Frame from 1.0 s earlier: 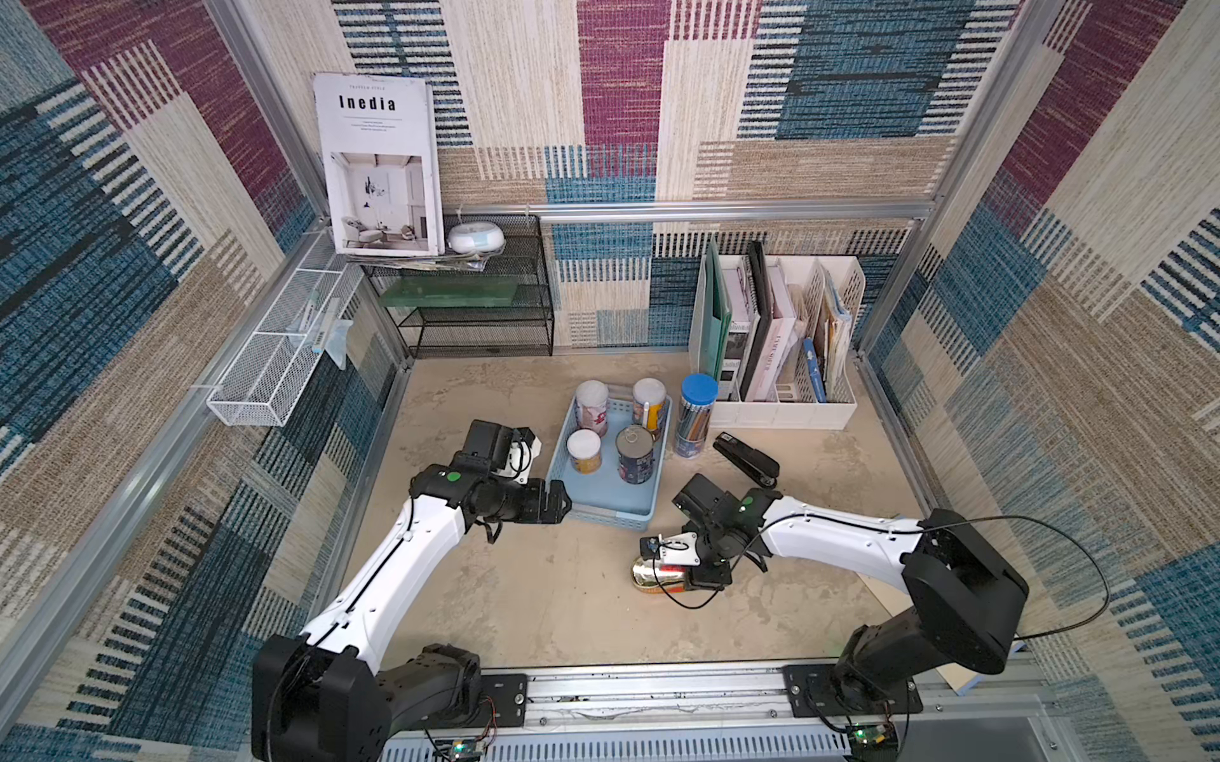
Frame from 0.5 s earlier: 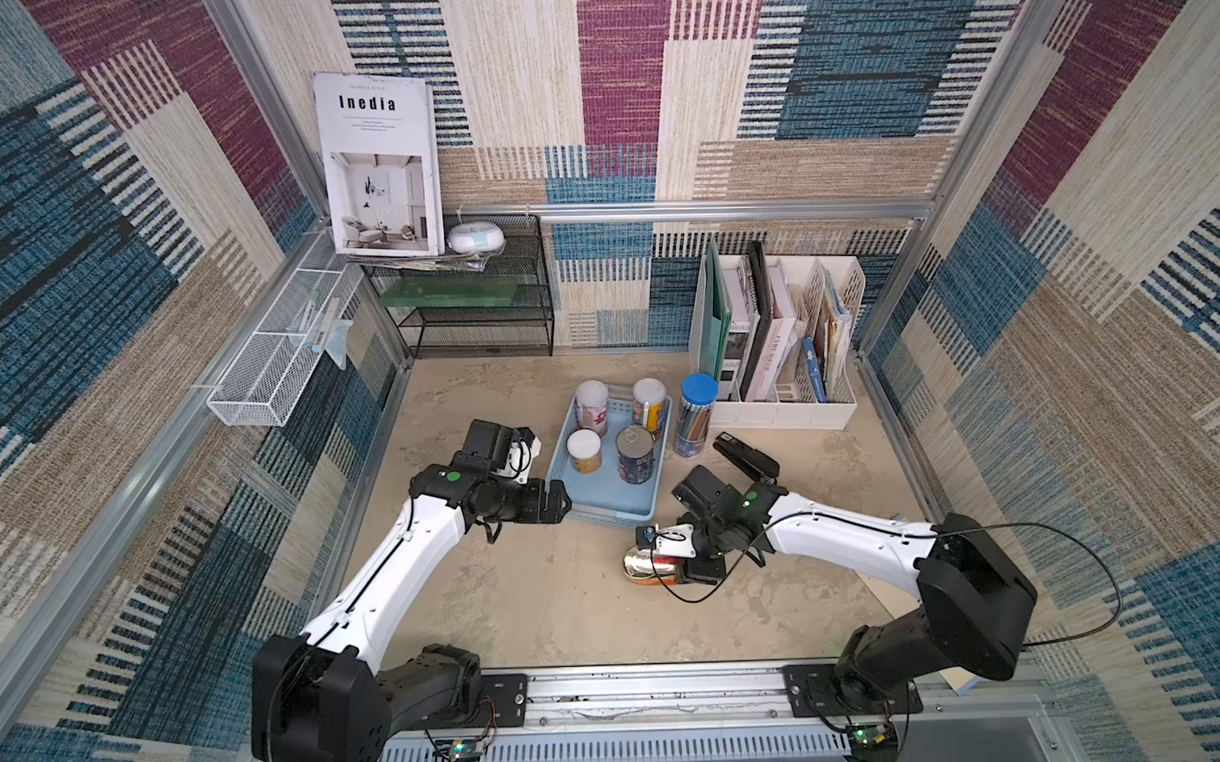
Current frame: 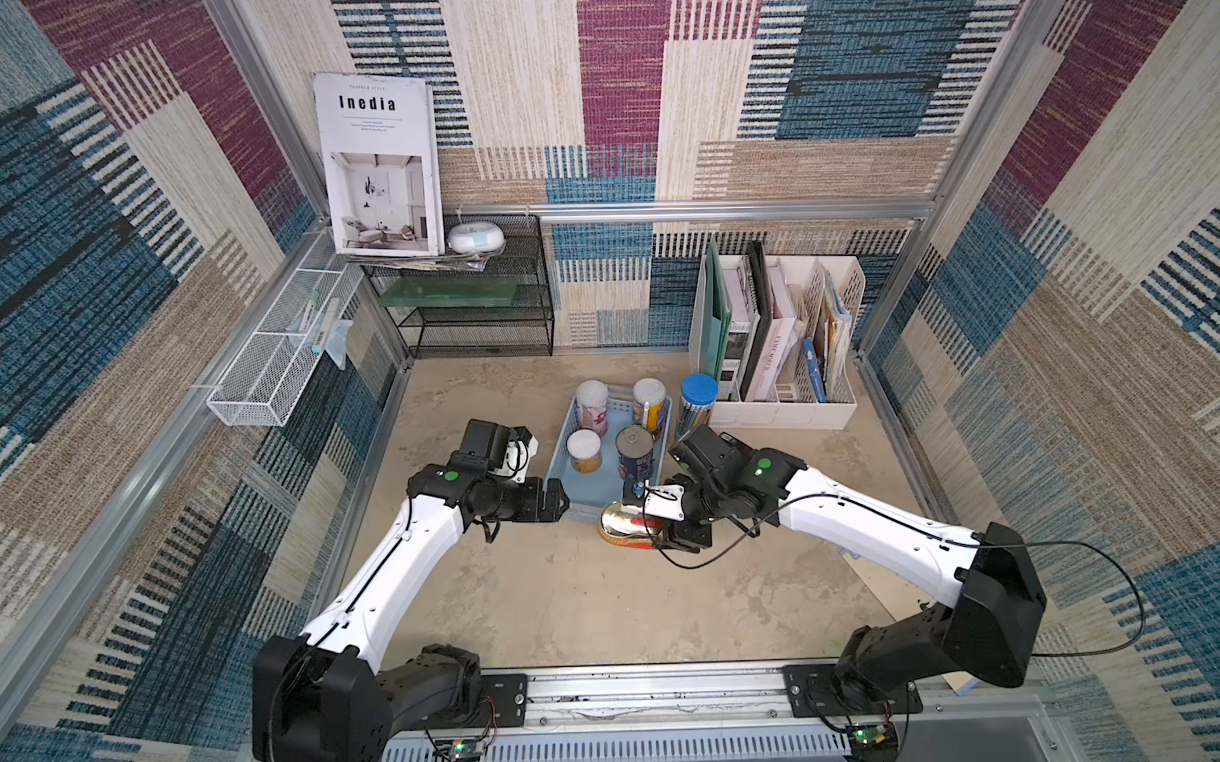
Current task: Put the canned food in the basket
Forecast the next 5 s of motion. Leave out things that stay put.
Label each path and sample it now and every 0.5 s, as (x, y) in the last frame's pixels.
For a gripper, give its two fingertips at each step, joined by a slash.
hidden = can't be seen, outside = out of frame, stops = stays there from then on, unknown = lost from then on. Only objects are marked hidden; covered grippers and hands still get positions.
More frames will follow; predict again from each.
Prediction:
oval gold tin: (631, 526) (617, 510) (603, 495) (599, 491) (597, 490) (601, 493) (601, 496) (602, 497) (610, 497) (620, 496) (627, 495)
robot's left gripper: (523, 506)/(569, 506) (519, 505)/(565, 503) (518, 505)/(565, 502) (518, 505)/(564, 502) (519, 503)/(565, 500) (518, 503)/(564, 500) (519, 504)/(564, 500) (513, 498)/(554, 492) (534, 492)/(535, 492) (550, 513)/(552, 512) (564, 523)/(570, 522)
robot's right gripper: (666, 565)/(666, 531) (645, 532)/(647, 499) (621, 508)/(625, 479) (620, 506)/(625, 479) (615, 509)/(620, 483) (619, 519)/(624, 494) (615, 520)/(623, 479) (625, 523)/(629, 491) (656, 519)/(660, 512) (683, 494)/(694, 484) (692, 497)/(705, 487)

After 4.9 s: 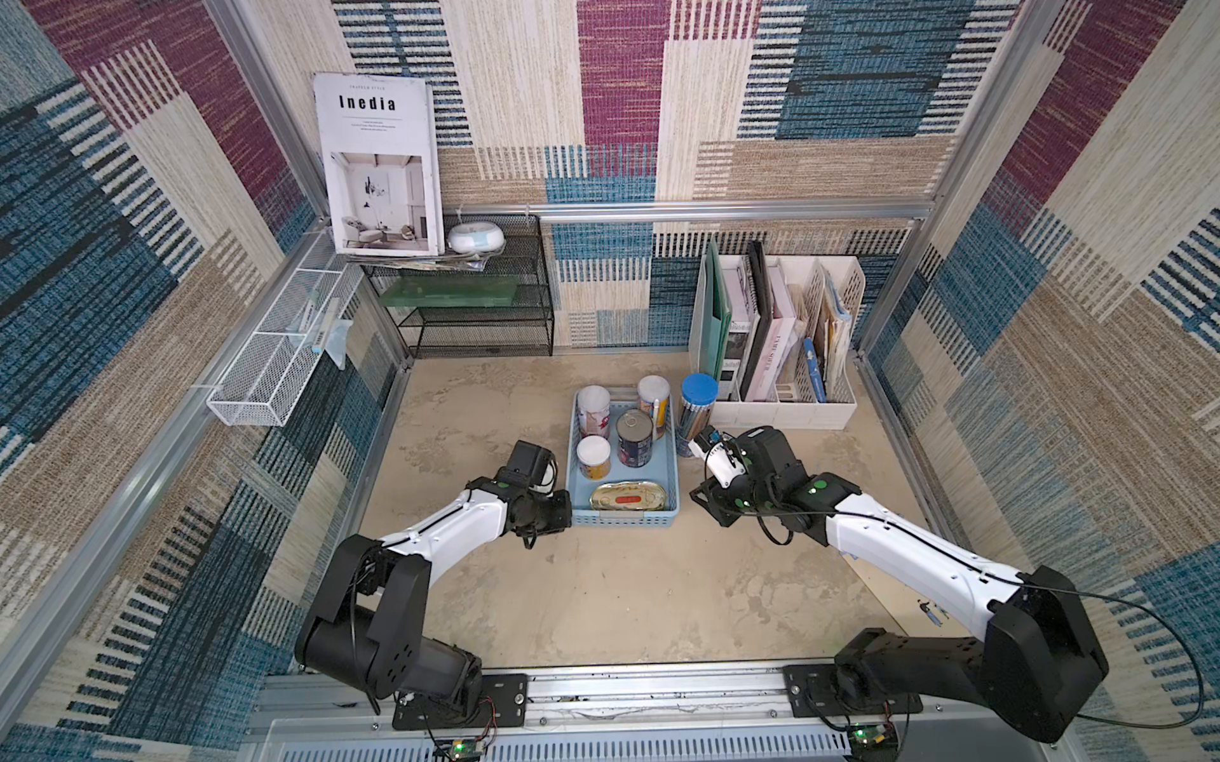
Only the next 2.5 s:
robot's left gripper: (566, 521)/(570, 520) (518, 512)/(556, 503) (454, 486)/(507, 473) (454, 483)/(503, 479) (465, 456)/(512, 456) (468, 458)/(515, 458)
robot's right gripper: (691, 496)/(703, 487) (696, 484)/(736, 456) (765, 448)/(821, 440) (822, 468)/(877, 479) (799, 448)/(850, 452) (797, 446)/(847, 449)

